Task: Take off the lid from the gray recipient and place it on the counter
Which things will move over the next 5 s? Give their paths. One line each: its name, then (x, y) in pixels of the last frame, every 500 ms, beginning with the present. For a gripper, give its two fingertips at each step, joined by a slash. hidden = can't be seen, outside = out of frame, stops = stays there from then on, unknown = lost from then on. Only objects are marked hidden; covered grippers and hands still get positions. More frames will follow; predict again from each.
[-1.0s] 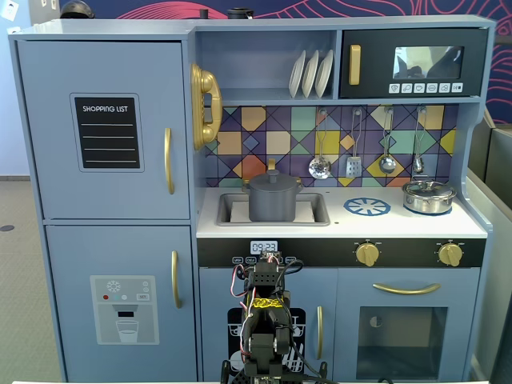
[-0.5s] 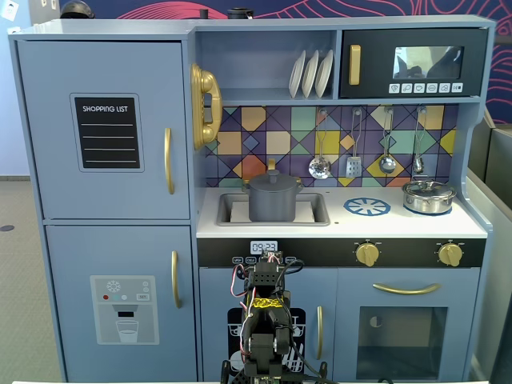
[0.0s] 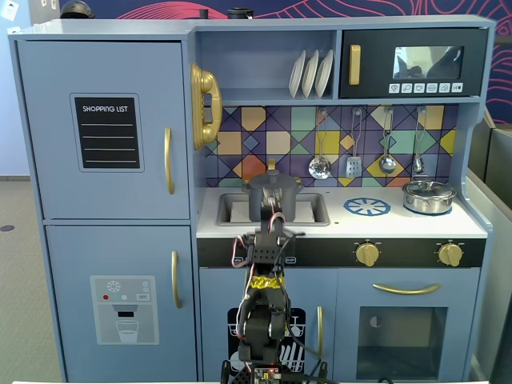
gray pot lid: (273, 181) (273, 181) (273, 181) (273, 181) (273, 181) (274, 174) (316, 172) (344, 195) (358, 212) stops
black robot gripper: (269, 214)/(276, 214) (267, 197)/(284, 197) (265, 181)/(291, 181) (267, 175)/(292, 176) (270, 174)/(282, 174) (269, 167)/(277, 167) (310, 164)/(318, 166) (338, 186)/(346, 189) (353, 203)/(361, 205) (354, 206)/(366, 209) (331, 203)/(350, 208)

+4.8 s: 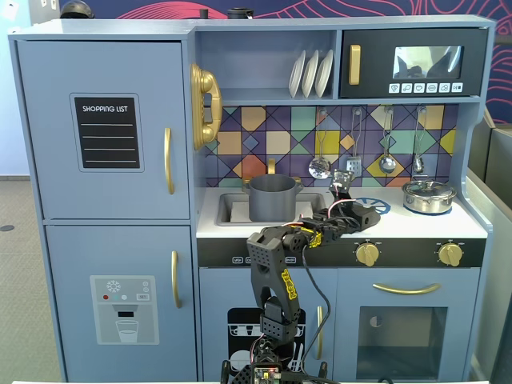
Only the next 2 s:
black robot gripper: (356, 205)/(375, 209) (294, 199)/(311, 206) (272, 261)/(279, 262) (268, 272)/(273, 272) (268, 271)/(273, 271)

